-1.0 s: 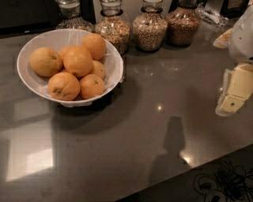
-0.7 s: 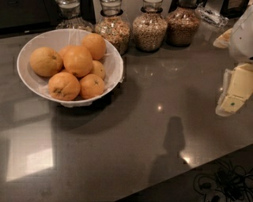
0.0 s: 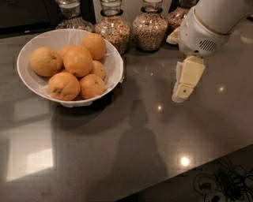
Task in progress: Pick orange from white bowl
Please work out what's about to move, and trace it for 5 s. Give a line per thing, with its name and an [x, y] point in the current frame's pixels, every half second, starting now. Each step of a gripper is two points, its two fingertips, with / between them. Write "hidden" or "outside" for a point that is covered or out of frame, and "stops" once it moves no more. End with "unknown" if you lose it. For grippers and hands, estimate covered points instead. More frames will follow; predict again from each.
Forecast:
robot gripper: [167, 41]/[177, 101] [153, 38]/[164, 97] [140, 36]/[152, 93] [116, 29]/[132, 86] [108, 24]/[124, 82] [93, 26]/[116, 80] [80, 32]/[102, 76] [70, 39]/[89, 71] [66, 45]/[83, 68] [61, 33]/[90, 74] [62, 35]/[91, 75]

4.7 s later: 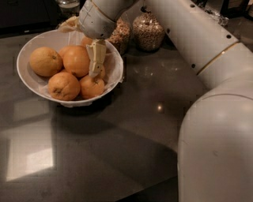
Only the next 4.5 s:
orange: [78, 61] [78, 61] [78, 61] [78, 61] [78, 61] [78, 62] [78, 61] [80, 59] [87, 56] [94, 56]
robot gripper: [60, 29]/[92, 76] [63, 37]/[90, 75] [64, 40]/[90, 75] [65, 45]/[90, 77] [65, 49]/[90, 78] [65, 50]/[90, 78] [65, 49]/[87, 76] [68, 46]/[87, 73] [75, 43]/[95, 71] [82, 42]/[102, 73]

